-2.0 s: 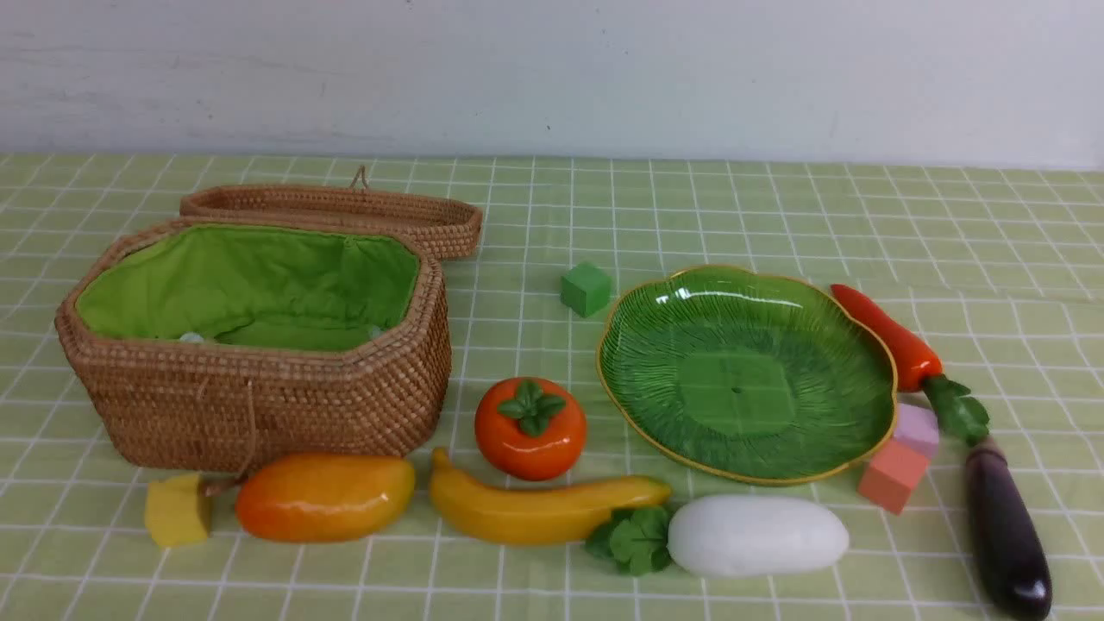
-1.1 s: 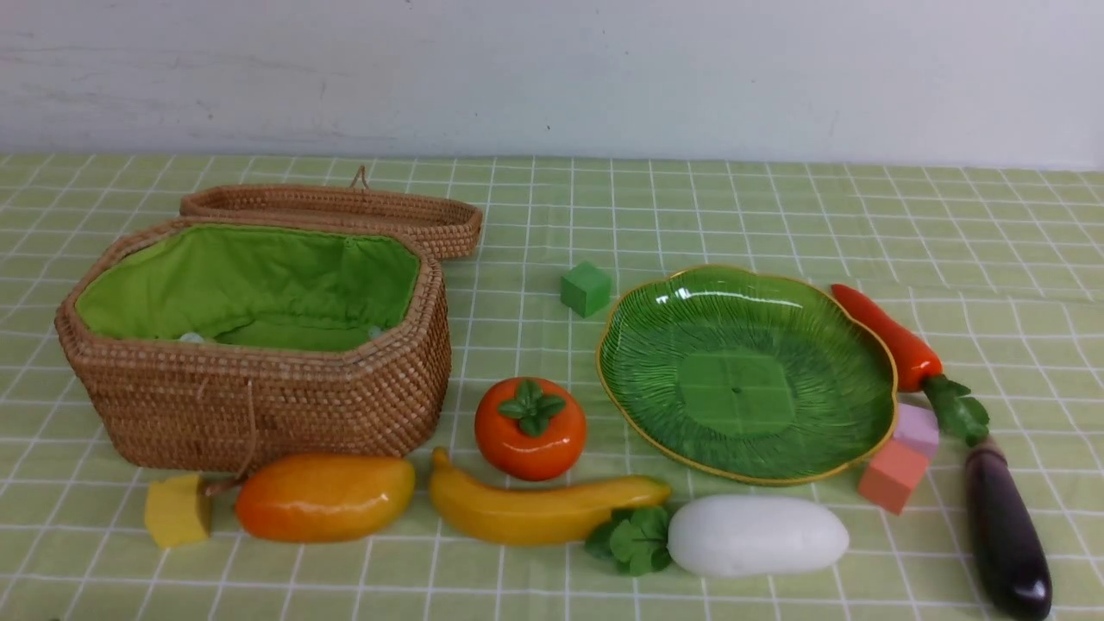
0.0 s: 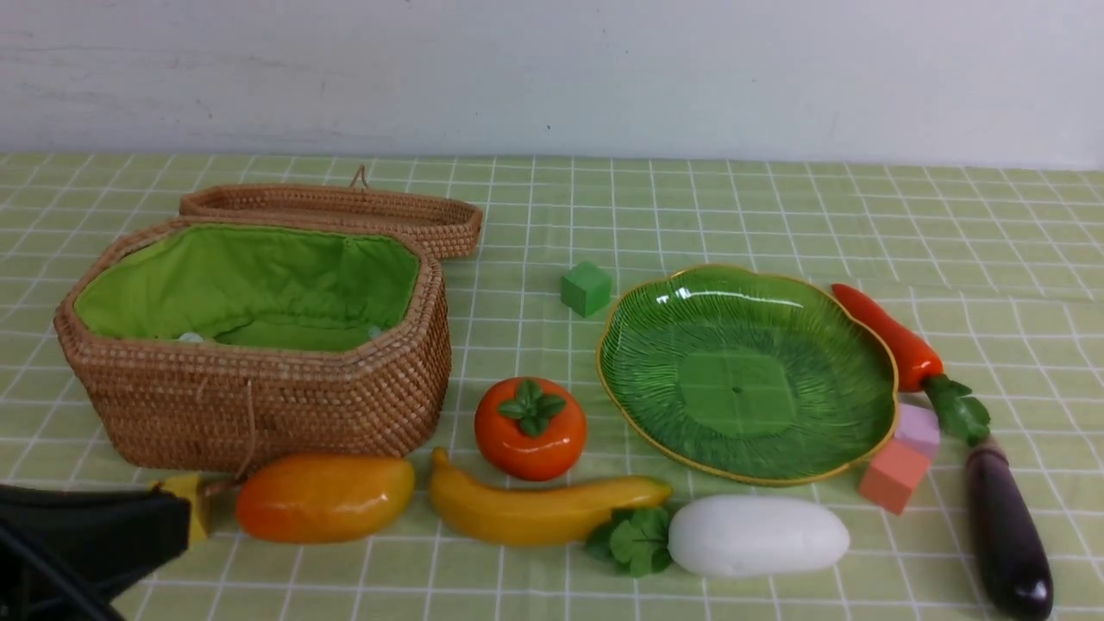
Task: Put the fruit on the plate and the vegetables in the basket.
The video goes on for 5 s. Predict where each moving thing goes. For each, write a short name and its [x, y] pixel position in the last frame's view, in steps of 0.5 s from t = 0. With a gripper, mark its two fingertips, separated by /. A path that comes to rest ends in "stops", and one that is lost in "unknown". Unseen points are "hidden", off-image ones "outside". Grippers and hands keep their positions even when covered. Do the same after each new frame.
orange mango: [326, 497] [326, 497] [326, 497] [326, 497] [329, 519] [334, 545] [396, 483] [559, 361] [683, 381] [769, 412] [788, 391]
robot's left gripper: [162, 514]/[162, 514] [247, 572]/[250, 576] [300, 478]/[329, 563] [311, 466]/[328, 550] [319, 495]/[330, 575] [342, 513]/[359, 602] [269, 513]/[300, 597] [623, 335]/[677, 392] [695, 346]/[746, 391] [682, 291]/[731, 324] [538, 391]/[540, 393]

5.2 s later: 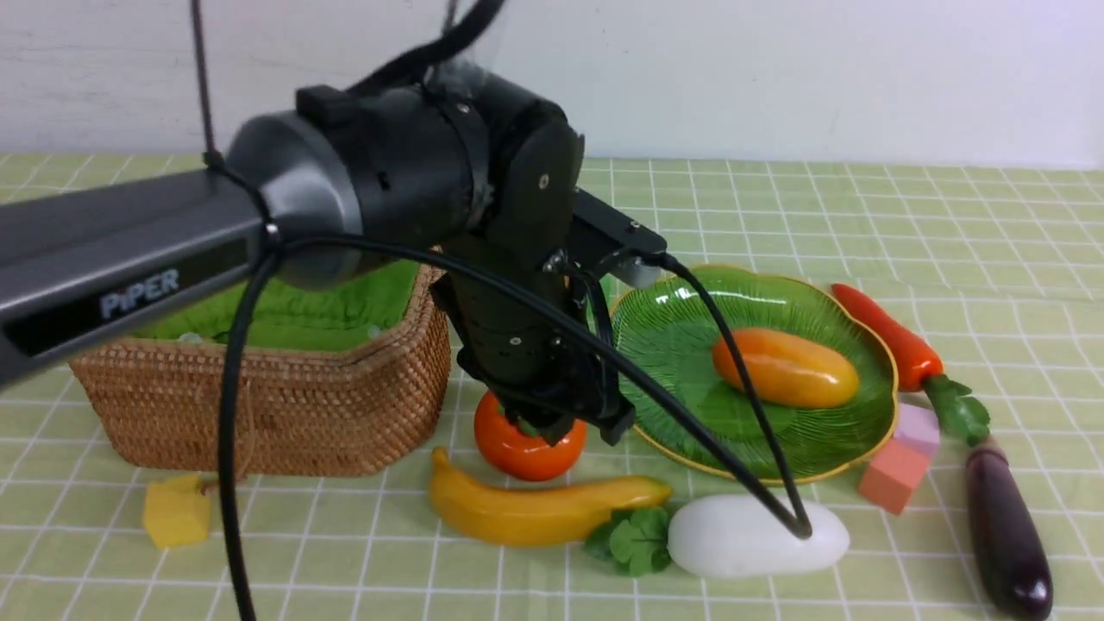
red-orange persimmon: [530, 428] [519, 421] [506, 405] [574, 354] [674, 359] [703, 406] [712, 409] stops
yellow banana: [543, 507] [543, 507] [543, 507] [543, 507] [543, 507] [543, 507] [543, 507] [538, 476] [616, 356] [681, 322] [711, 328]
robot's left gripper: [526, 410]/[555, 434] [523, 401]/[581, 464] [520, 388]/[557, 441] [553, 294]/[600, 348] [672, 322]/[713, 375] [563, 367]/[605, 422] [555, 470]/[565, 540] [538, 497]/[543, 541] [584, 346]/[592, 394] [742, 284]/[758, 324] [739, 274]/[782, 341]

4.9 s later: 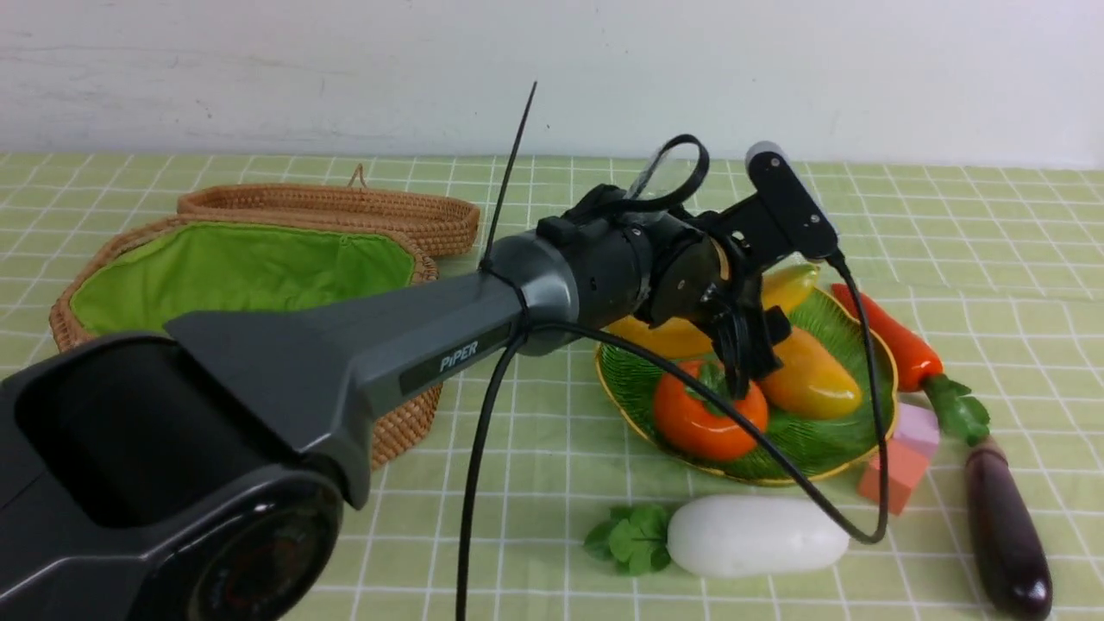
orange mango: [799, 369] [826, 385] [818, 374] stops
yellow banana: [711, 321] [712, 357] stops
white radish with leaves: [726, 536] [726, 536] [726, 536] [726, 536] [726, 536] [727, 539] [642, 484] [424, 326] [255, 223] [273, 335] [273, 335]
robot's left gripper: [731, 271]/[769, 331] [722, 300]/[760, 338] [525, 334]/[525, 334] [224, 553]/[224, 553] [219, 597]/[219, 597] [213, 610]/[213, 610] [207, 615]/[207, 615] outside outside outside outside
robot's right gripper: outside outside [1044, 579]/[1057, 566] [773, 583]/[775, 544] [722, 580]/[707, 487] [725, 588]/[704, 503] [712, 602]/[698, 523] [323, 252]/[366, 170] [227, 233]/[270, 164] [363, 228]/[406, 183] [828, 193]/[831, 192]

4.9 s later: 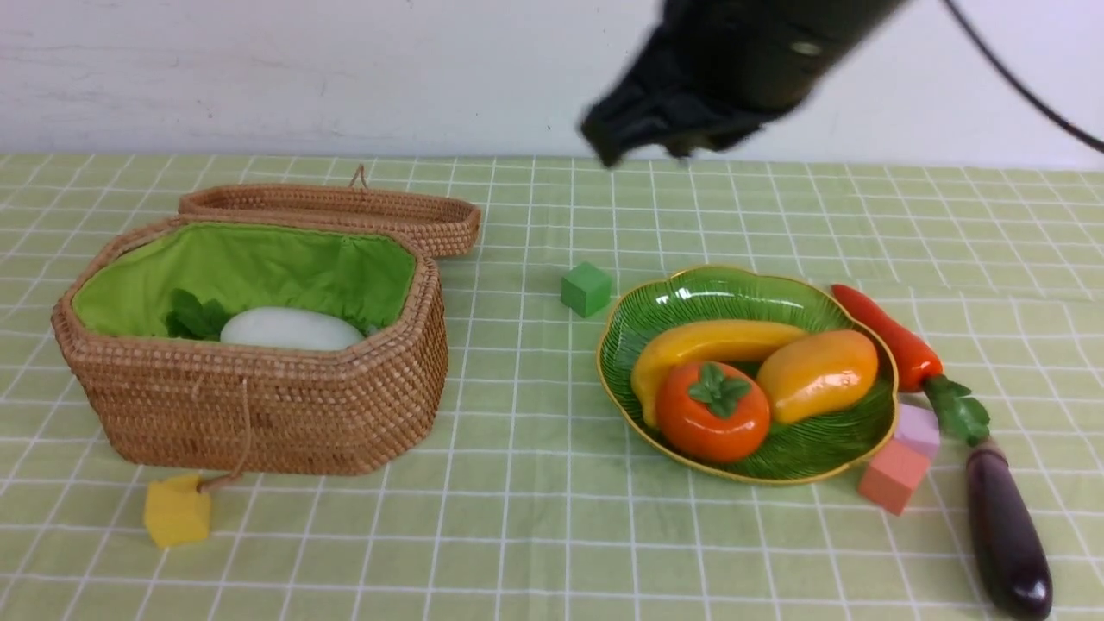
purple eggplant: [1006, 533] [1006, 533] [1006, 533] [1042, 512] [478, 135] [281, 205] hidden hidden hidden hidden hidden
robot's left gripper: outside outside [218, 412]/[218, 412] [187, 360]/[188, 361] outside outside outside [231, 403]/[234, 407] [206, 265]/[209, 269] [178, 184]/[181, 188] [217, 269]/[220, 272]
robot's right gripper: [653, 129]/[654, 129] [1040, 470]/[1101, 483] [948, 534]/[1022, 551] [977, 510]/[1038, 520] [434, 160]/[485, 142] [254, 238]/[297, 207] [394, 155]/[459, 102] [966, 220]/[997, 214] [909, 337]/[970, 334] [884, 344]/[941, 340] [880, 362]/[929, 359]

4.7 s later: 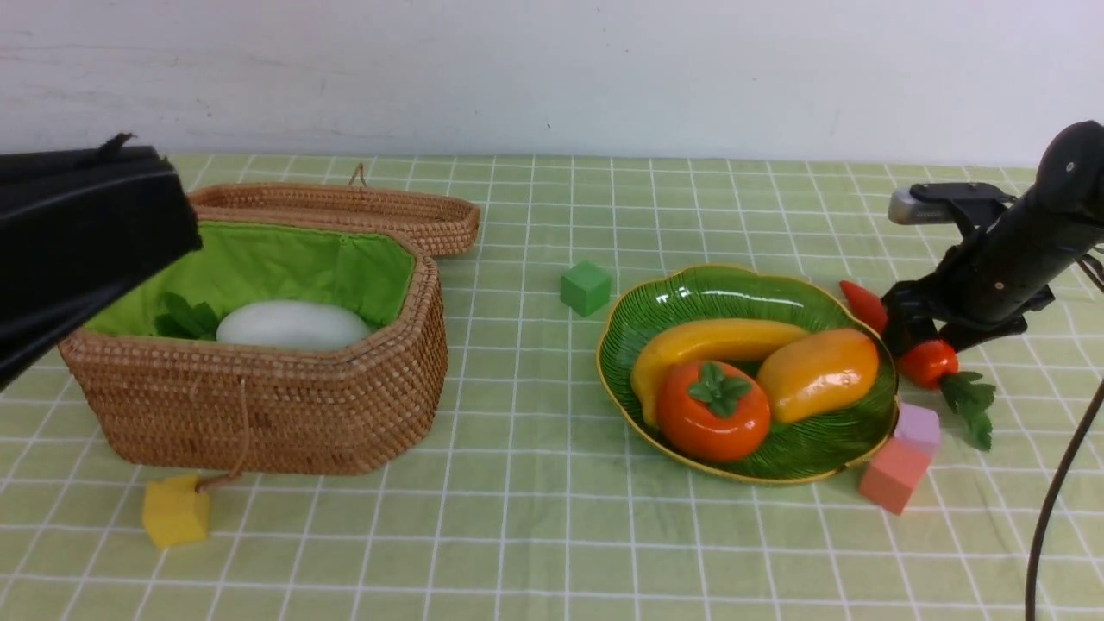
carrot with leaves: [921, 354] [923, 353] [924, 352] [860, 264] [771, 143] [228, 167] [273, 293] [259, 335] stops
robot's left gripper: [185, 200]/[188, 204] [245, 298]/[248, 302] [260, 311]/[265, 318] [257, 322]/[262, 329] [98, 264]/[105, 268] outside outside outside [103, 616]/outside outside outside
robot's right gripper: [880, 351]/[936, 347] [883, 362]/[926, 359] [883, 362]/[923, 359] [897, 338]/[938, 335] [708, 151]/[750, 145] [224, 210]/[267, 161] [171, 262]/[242, 184] [535, 278]/[535, 277] [861, 586]/[863, 584] outside outside

